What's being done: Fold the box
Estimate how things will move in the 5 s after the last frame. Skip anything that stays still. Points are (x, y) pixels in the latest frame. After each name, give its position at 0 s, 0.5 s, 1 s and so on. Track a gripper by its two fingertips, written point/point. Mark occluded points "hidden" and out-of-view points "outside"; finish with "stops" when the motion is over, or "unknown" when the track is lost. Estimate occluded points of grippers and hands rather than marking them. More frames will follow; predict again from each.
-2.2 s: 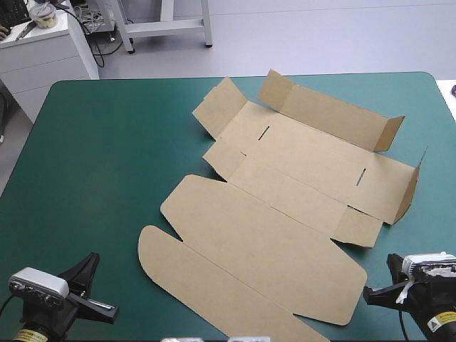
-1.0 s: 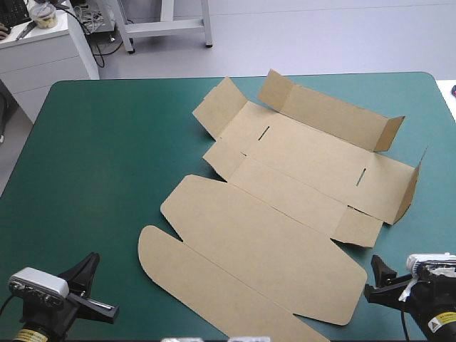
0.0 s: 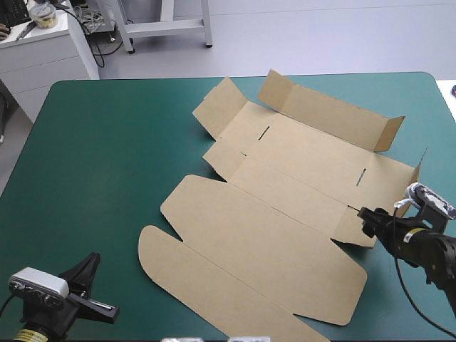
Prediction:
brown cardboard box: (278, 203) (278, 203) (278, 203) (278, 203) (276, 204) (270, 209) (255, 221) (232, 223) (232, 217) stops
right gripper: (364, 231)/(380, 211) (356, 227)/(369, 209) (351, 227)/(362, 214) (347, 227)/(354, 219) (342, 215)/(346, 210) (327, 183)/(331, 180) (283, 156)/(286, 152) (239, 158)/(240, 153) (229, 156)/(230, 150) (240, 137)/(243, 124) (279, 124)/(282, 115)

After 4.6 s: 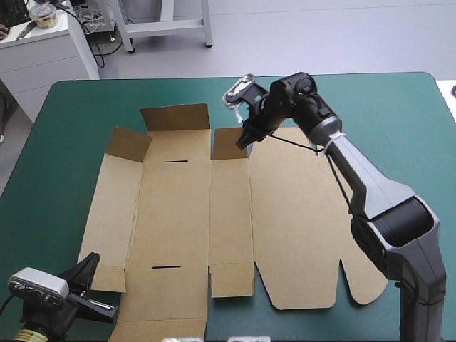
brown cardboard box: (232, 217) (232, 217) (232, 217) (232, 217) (232, 217) (232, 217) (233, 216) (226, 209) (229, 213) (235, 221) (240, 228)
left gripper: (93, 253)/(98, 255) (88, 251)/(103, 256) (77, 247)/(113, 258) (73, 221)/(108, 228) (74, 207)/(99, 216) (86, 225)/(99, 232) (107, 243)/(117, 241) (103, 233)/(109, 232) (124, 208)/(129, 209) (151, 181)/(155, 183) (178, 154)/(181, 156)
right gripper: (242, 133)/(246, 118) (289, 123)/(293, 116) (303, 161)/(309, 152) (327, 197)/(332, 191) (344, 225)/(348, 221) (353, 239)/(358, 235) (369, 249)/(375, 246) (373, 260)/(379, 257) (373, 264)/(378, 260) (372, 266)/(378, 262) (372, 268)/(377, 264)

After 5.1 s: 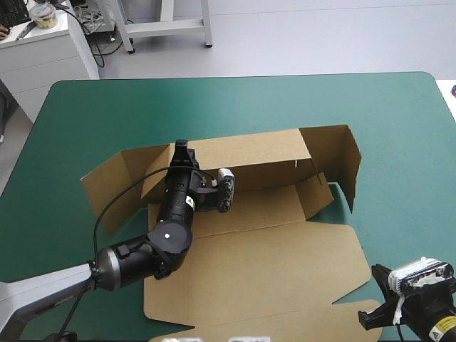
brown cardboard box: (241, 229) (244, 231) (246, 232) (245, 232) (244, 232) (244, 232) (242, 233) (238, 236) (234, 237) stops
left gripper: (181, 151)/(184, 153) (187, 152)/(191, 154) (192, 153)/(197, 155) (191, 153)/(196, 154) (190, 152)/(195, 154) (191, 152)/(196, 154) (192, 152)/(197, 154) stops
right gripper: (372, 268)/(377, 264) (367, 266)/(384, 263) (363, 255)/(389, 254) (361, 197)/(376, 192) (351, 143)/(357, 130) (340, 132)/(346, 128) (341, 155)/(345, 152) (343, 187)/(346, 183) (340, 201)/(343, 198) (342, 209)/(345, 206) (334, 215)/(337, 211)

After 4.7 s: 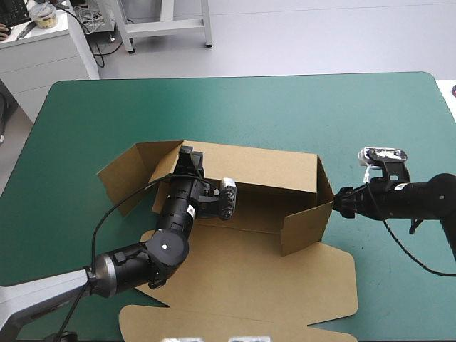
brown cardboard box: (233, 238) (232, 237) (231, 237) (230, 236) (229, 235) (230, 232) (234, 228) (238, 225) (237, 223) (237, 222) (239, 207)
left gripper: (195, 152)/(200, 153) (194, 152)/(199, 153) (193, 152)/(198, 153) (191, 152)/(196, 153) (189, 151)/(194, 152) (184, 146)/(189, 147) (184, 144)/(189, 145) (184, 143)/(190, 144) (187, 136)/(193, 137) (187, 142)/(191, 145) (230, 184)/(235, 186)
right gripper: (342, 215)/(345, 212) (327, 214)/(330, 210) (312, 213)/(314, 209) (301, 211)/(304, 207) (288, 203)/(292, 199) (282, 201)/(286, 198) (289, 187)/(296, 183) (297, 172)/(308, 167) (300, 167)/(307, 165) (295, 160)/(301, 158) (299, 148)/(305, 146)

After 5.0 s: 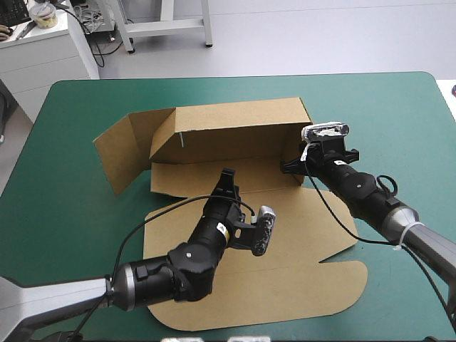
brown cardboard box: (239, 207) (239, 209) (239, 212) (238, 213) (242, 213) (260, 212) (265, 224) (265, 219) (262, 216) stops
left gripper: (232, 186)/(237, 188) (165, 161)/(169, 161) (98, 136)/(101, 134) (76, 151)/(80, 152) (67, 169)/(70, 173) stops
right gripper: (299, 148)/(305, 145) (297, 149)/(303, 147) (295, 151)/(301, 149) (294, 150)/(300, 148) (299, 149)/(305, 147) (326, 147)/(331, 145) (327, 164)/(333, 163) (322, 158)/(329, 157) (301, 139)/(311, 137) (314, 131)/(324, 131) (324, 132)/(333, 131)

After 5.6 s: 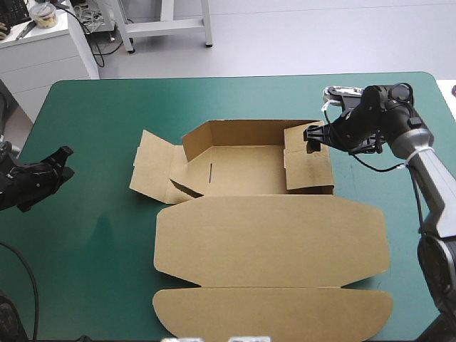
brown cardboard box: (262, 216) (262, 216) (266, 220) (268, 220) (268, 204) (264, 202) (245, 199) (250, 194) (267, 189) (260, 180) (267, 188)
left gripper: (68, 169)/(72, 172) (68, 169)/(72, 172) (68, 170)/(72, 173) (68, 171)/(71, 174) (68, 172)/(72, 175) (73, 172)/(76, 176) (93, 174)/(96, 177) (125, 168)/(128, 172) (162, 157)/(164, 161) (158, 137)/(160, 140) (163, 135)/(165, 138)
right gripper: (308, 152)/(318, 150) (305, 165)/(345, 167) (315, 168)/(337, 168) (325, 164)/(332, 162) (335, 138)/(343, 137) (349, 134)/(356, 132) (340, 131)/(347, 129) (341, 128)/(348, 126) (347, 125)/(354, 123) stops

